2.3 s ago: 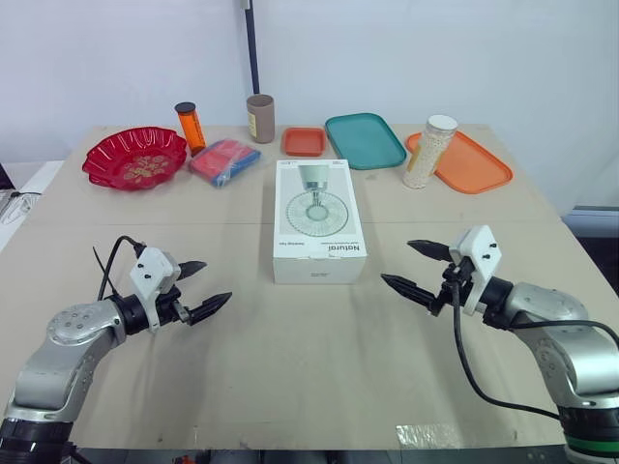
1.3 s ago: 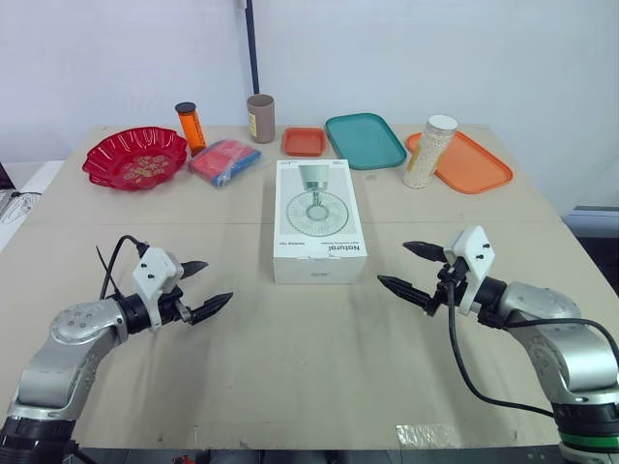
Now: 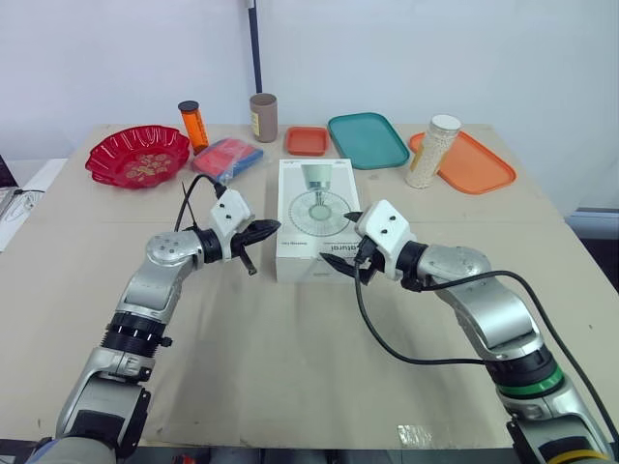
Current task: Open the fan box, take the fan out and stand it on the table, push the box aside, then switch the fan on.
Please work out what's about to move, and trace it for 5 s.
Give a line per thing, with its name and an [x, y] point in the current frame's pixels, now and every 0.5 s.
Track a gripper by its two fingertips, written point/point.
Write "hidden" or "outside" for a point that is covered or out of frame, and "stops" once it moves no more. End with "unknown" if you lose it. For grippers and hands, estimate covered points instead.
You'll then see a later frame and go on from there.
white fan box: [322, 220] [322, 220] [322, 220] [324, 221] [325, 221] [326, 221] [326, 219] [325, 215] [323, 215] [317, 215] [302, 219]
left gripper: [280, 222]/[280, 225] [281, 221]/[282, 224] [282, 223]/[283, 226] [284, 224]/[285, 227] [284, 225]/[285, 228] [285, 226]/[286, 229] [287, 233]/[288, 235] [286, 237]/[287, 240] [281, 229]/[282, 232] [298, 225]/[299, 228] [289, 227]/[289, 230]
right gripper: [343, 215]/[319, 253] [340, 221]/[319, 261] [343, 218]/[320, 257] [350, 215]/[327, 254] [349, 220]/[327, 259] [349, 224]/[326, 261] [355, 216]/[330, 251] [373, 204]/[348, 233] [402, 204]/[380, 220] [387, 220]/[371, 244] [370, 226]/[347, 246]

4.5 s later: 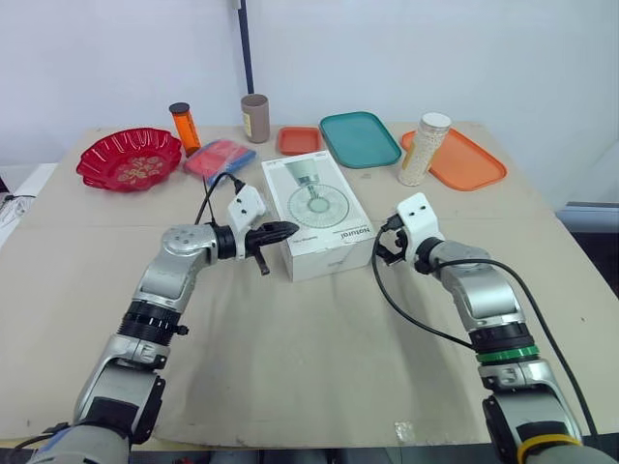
white fan box: [317, 215] [302, 219] stops
left gripper: [298, 225]/[299, 228] [289, 227]/[289, 230] [278, 227]/[278, 230] [277, 227]/[278, 230] [277, 227]/[278, 230] [279, 229]/[280, 232] [280, 229]/[280, 232] [281, 231]/[281, 234] stops
right gripper: [387, 220]/[371, 244] [370, 226]/[347, 246] [379, 215]/[354, 250] [348, 215]/[327, 255] [322, 214]/[305, 259] [319, 214]/[303, 258] [318, 214]/[302, 258] [318, 210]/[300, 254] [334, 188]/[310, 228] [345, 230]/[324, 269] [345, 264]/[329, 306]

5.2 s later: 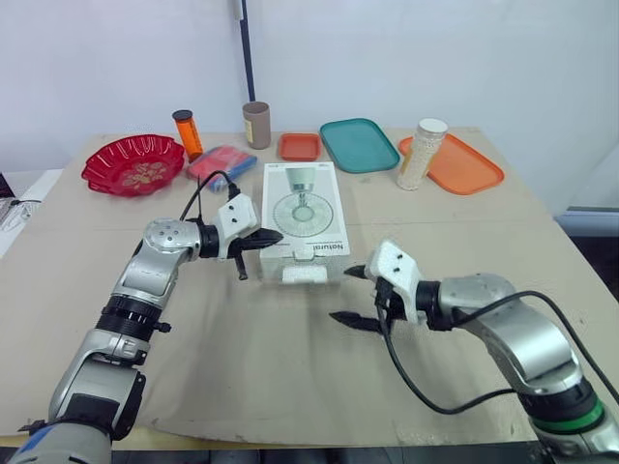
left gripper: [282, 234]/[283, 237] [281, 235]/[281, 238] [279, 235]/[279, 238] [276, 235]/[276, 238] [274, 234]/[274, 237] [271, 232]/[271, 235] [265, 227]/[265, 230] [273, 223]/[273, 226] [280, 229]/[281, 231] stops
right gripper: [343, 272]/[329, 314] [352, 281]/[338, 320] [348, 278]/[331, 312] [345, 276]/[325, 305] [340, 276]/[319, 304] [329, 266]/[311, 296] [323, 231]/[302, 256] [322, 225]/[298, 248] [320, 228]/[306, 245] [319, 248]/[315, 255] [350, 275]/[349, 278]

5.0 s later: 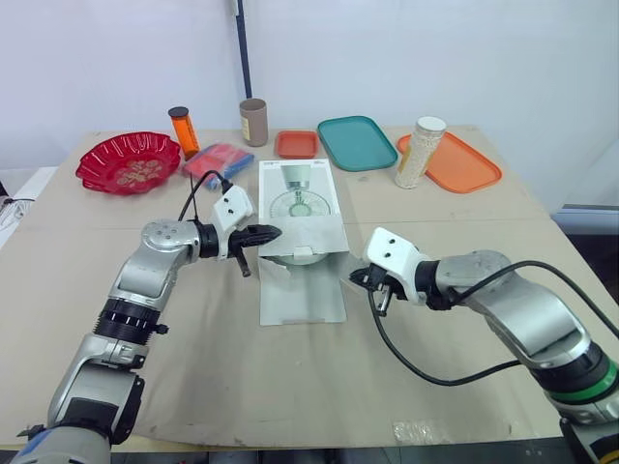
left gripper: [281, 230]/[281, 233] [280, 230]/[280, 233] [280, 230]/[280, 233] [280, 231]/[280, 234] [277, 237]/[277, 239] [286, 259]/[286, 262] [274, 271]/[274, 274] [229, 271]/[229, 274] [253, 253]/[253, 256] [258, 251]/[258, 254] [259, 270]/[259, 273]
right gripper: [350, 275]/[349, 278] [350, 252]/[349, 256] [347, 246]/[346, 250] [345, 266]/[345, 270] [327, 226]/[327, 229] [325, 227]/[325, 230] [324, 228]/[324, 231] [320, 228]/[320, 231] [322, 228]/[322, 231] [322, 229]/[322, 232] [324, 233]/[324, 236]

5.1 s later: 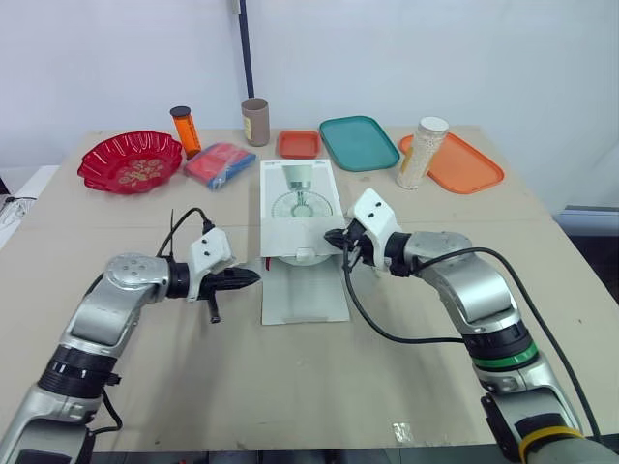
left gripper: [260, 276]/[260, 278] [270, 269]/[270, 272] [275, 259]/[275, 262] [266, 264]/[266, 267] [274, 298]/[275, 301] [273, 315]/[275, 318] [264, 305]/[266, 308] [270, 306]/[272, 309] [299, 292]/[301, 295] [307, 265]/[309, 268] [306, 256]/[309, 260]
right gripper: [324, 235]/[324, 238] [325, 236]/[325, 239] [317, 228]/[316, 231] [327, 226]/[326, 229] [320, 227]/[319, 230] [309, 223]/[309, 226] [308, 215]/[307, 217] [311, 206]/[310, 209] [311, 203]/[310, 206] stops

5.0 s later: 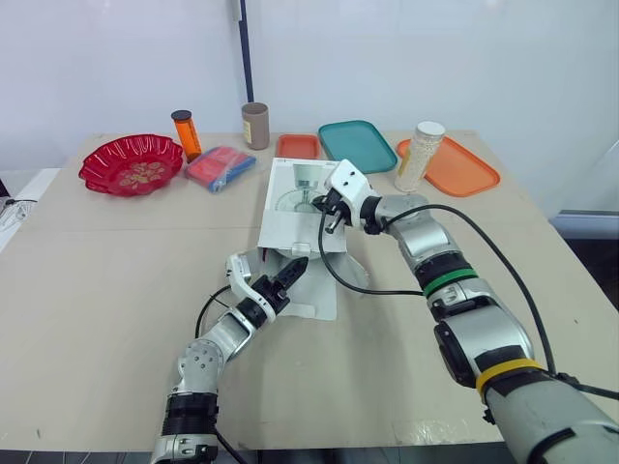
mint green desk fan: [303, 217] [304, 216] [306, 213] [307, 215] [304, 225] [299, 240] [298, 243] [295, 245] [291, 255] [287, 262] [287, 262]
left gripper: [306, 256]/[309, 260] [314, 246]/[317, 253] [309, 244]/[313, 249] [305, 249]/[308, 254] [300, 263]/[302, 267] [295, 278]/[297, 282] [288, 260]/[291, 264] [280, 267]/[283, 270] [270, 284]/[272, 288] [261, 295]/[262, 298] [258, 276]/[259, 279]

